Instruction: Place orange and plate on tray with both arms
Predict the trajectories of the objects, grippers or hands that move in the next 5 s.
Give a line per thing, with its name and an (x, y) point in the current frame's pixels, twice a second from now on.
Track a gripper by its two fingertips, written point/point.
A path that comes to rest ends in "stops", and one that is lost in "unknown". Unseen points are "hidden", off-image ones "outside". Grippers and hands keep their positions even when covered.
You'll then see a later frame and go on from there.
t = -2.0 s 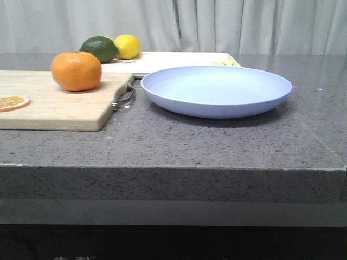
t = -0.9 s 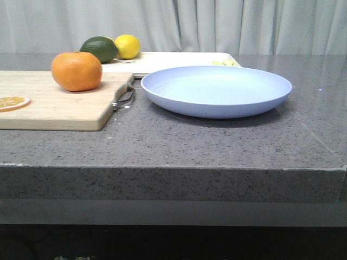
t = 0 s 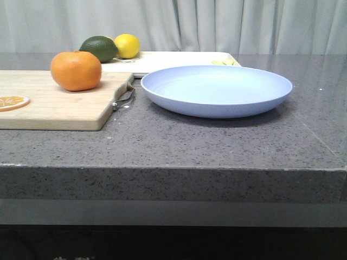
orange: (76, 71) (76, 71) (76, 71) (76, 71) (76, 71) (76, 71) (76, 71) (74, 69) (105, 40) (148, 36) (186, 62)
robot's left gripper: outside outside outside outside outside (95, 73)/(132, 73) (108, 96)/(143, 97) (110, 120)/(144, 121) (122, 85)/(153, 85) (238, 89)/(275, 92) (245, 114)/(286, 120)

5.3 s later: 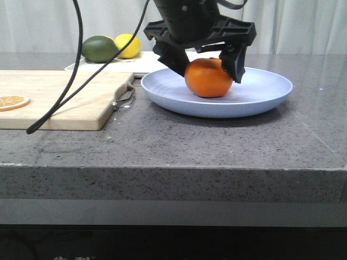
orange: (209, 77) (209, 77) (209, 77) (209, 77) (209, 77) (209, 77) (209, 77) (209, 77) (209, 77) (197, 65) (181, 48)
light blue plate: (216, 91) (216, 91) (216, 91) (216, 91) (216, 91) (216, 91) (216, 91) (216, 91) (216, 91) (211, 75) (204, 55)
robot's left gripper: (243, 112)/(288, 119) (244, 57)/(263, 59) (217, 66)/(217, 66) (102, 80)/(102, 80) outside outside stops
robot's right gripper: outside outside outside outside outside outside outside (312, 47)/(343, 50) (273, 75)/(296, 79) (277, 80)/(280, 81) (277, 37)/(280, 38)

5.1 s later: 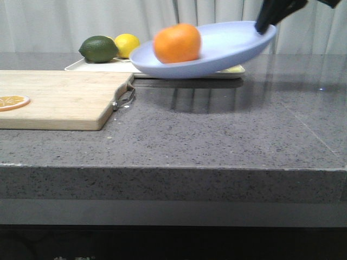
orange: (177, 44) (161, 42) (145, 41) (140, 49) (135, 52) stops
light blue plate: (203, 50) (188, 47) (174, 43) (168, 51) (161, 57) stops
robot's right gripper: (266, 26)/(269, 26) (224, 40)/(227, 41) (220, 36)/(222, 37) (215, 49)/(217, 50) (207, 46)/(213, 52) (248, 12)/(254, 15) outside outside outside stops

